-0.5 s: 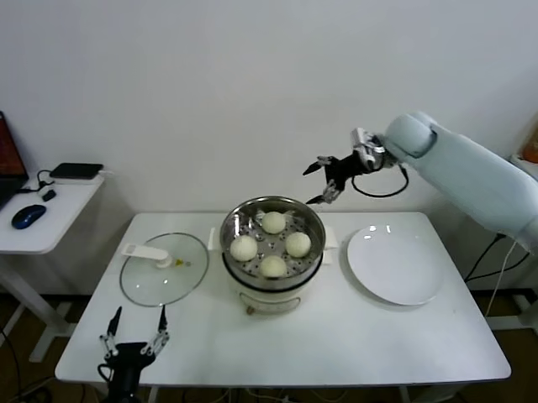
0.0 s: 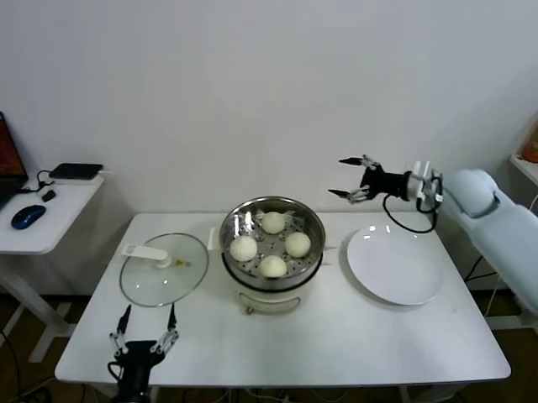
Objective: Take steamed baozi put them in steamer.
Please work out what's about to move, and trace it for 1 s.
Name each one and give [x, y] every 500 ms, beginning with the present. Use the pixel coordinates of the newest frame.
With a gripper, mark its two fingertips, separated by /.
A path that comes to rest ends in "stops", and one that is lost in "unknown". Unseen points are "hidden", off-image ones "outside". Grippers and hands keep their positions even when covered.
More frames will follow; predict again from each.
robot's left gripper: [128, 302]/[170, 300] [137, 300]/[179, 300] [135, 293]/[175, 294]
robot's right gripper: [339, 161]/[329, 190] [377, 167]/[350, 186] [394, 240]/[363, 247]

